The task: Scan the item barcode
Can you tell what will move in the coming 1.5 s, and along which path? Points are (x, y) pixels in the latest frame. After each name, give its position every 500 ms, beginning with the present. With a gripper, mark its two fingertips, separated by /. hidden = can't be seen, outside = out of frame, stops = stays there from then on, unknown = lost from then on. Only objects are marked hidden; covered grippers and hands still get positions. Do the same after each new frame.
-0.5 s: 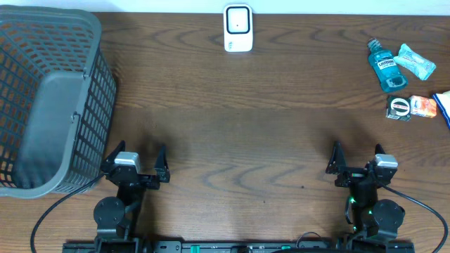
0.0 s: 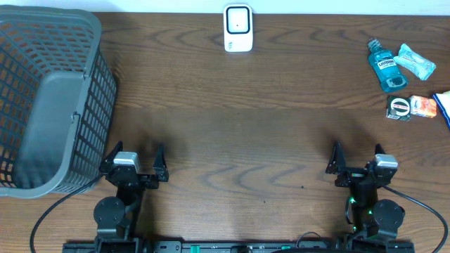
robot's right gripper: (337, 142)/(374, 145) (329, 143)/(366, 143) (322, 144)/(358, 142) (322, 144)/(358, 142)

